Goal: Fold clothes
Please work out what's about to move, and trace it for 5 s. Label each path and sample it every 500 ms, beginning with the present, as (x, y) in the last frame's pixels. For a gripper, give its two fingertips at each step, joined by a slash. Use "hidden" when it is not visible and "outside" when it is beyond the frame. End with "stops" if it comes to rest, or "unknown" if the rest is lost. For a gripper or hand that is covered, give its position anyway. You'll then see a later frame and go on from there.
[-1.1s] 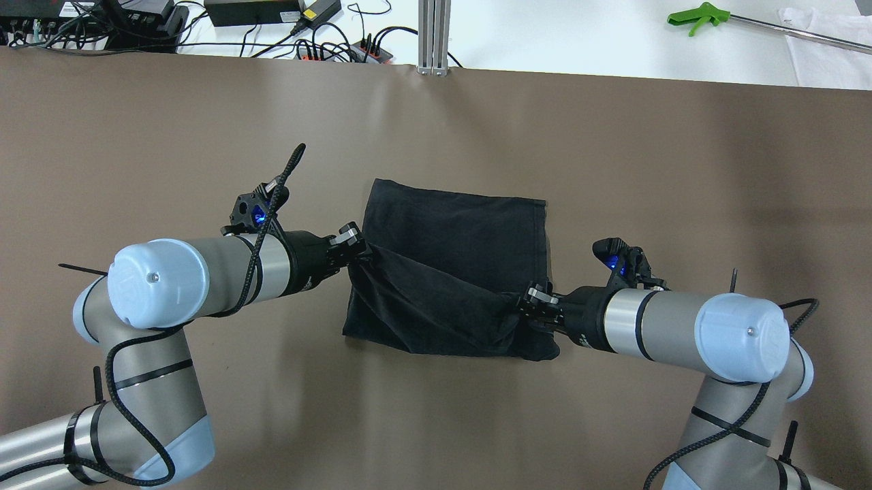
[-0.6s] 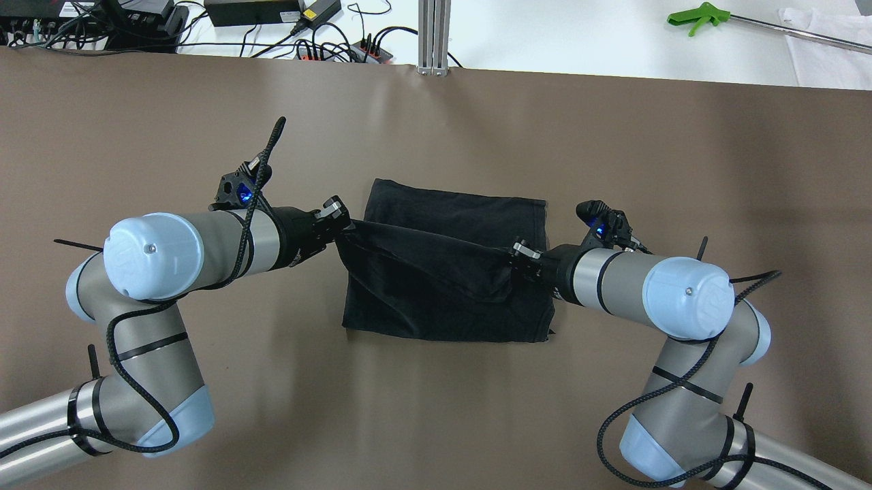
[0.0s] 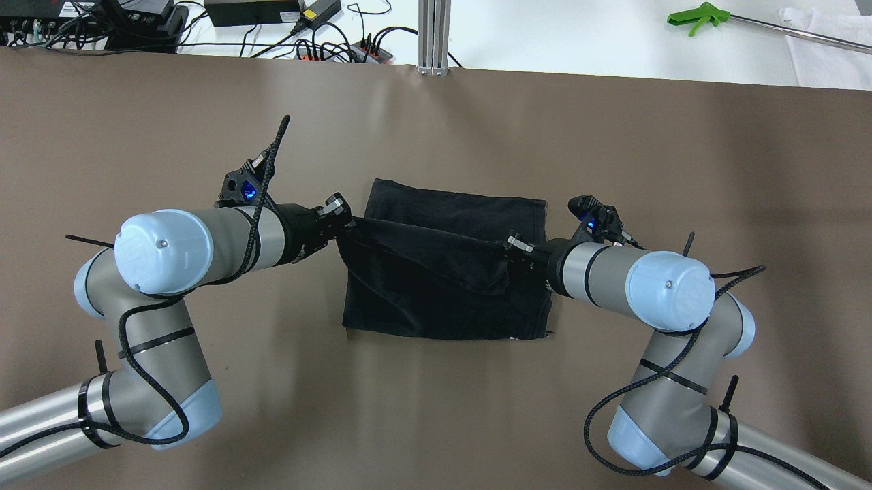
robot's left gripper: (357, 219)/(359, 217) (360, 212)/(362, 209) (345, 217)/(369, 192) (312, 211)/(346, 175) (264, 199)/(298, 163) (254, 192)/(289, 157) (252, 190)/(287, 155) (247, 186)/(283, 151) stops
robot's right gripper: (504, 245)/(507, 247) (507, 239)/(510, 242) (497, 223)/(530, 248) (473, 238)/(513, 259) (453, 266)/(499, 273) (442, 266)/(487, 269) (434, 261)/(479, 265) (437, 263)/(482, 270) (439, 267)/(483, 274) (433, 271)/(477, 278) (429, 264)/(472, 270)

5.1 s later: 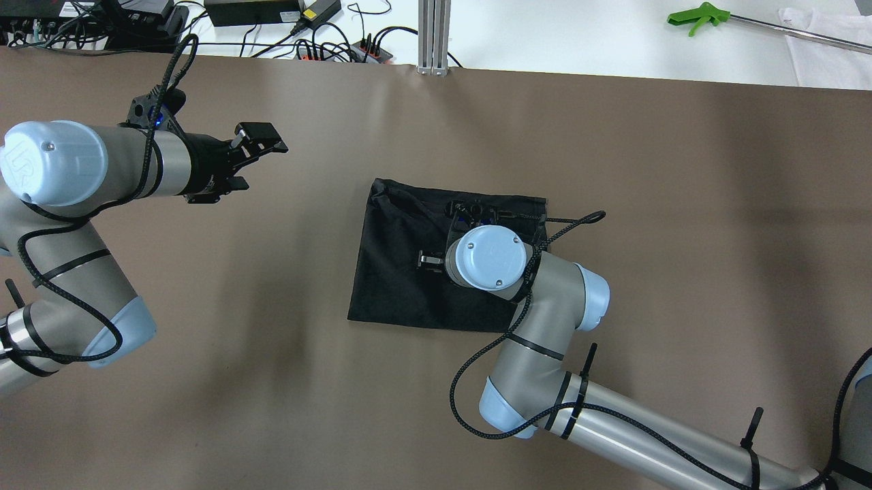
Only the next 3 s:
robot's left gripper: (247, 182)/(283, 148) (255, 180)/(291, 146) (261, 177)/(296, 144) (261, 169)/(296, 134) (188, 115)/(235, 91) (82, 69)/(142, 68) outside
robot's right gripper: (430, 260)/(474, 266) (459, 220)/(501, 224) (471, 173)/(513, 175) (499, 142)/(543, 142) (660, 127)/(708, 112) (837, 143)/outside outside

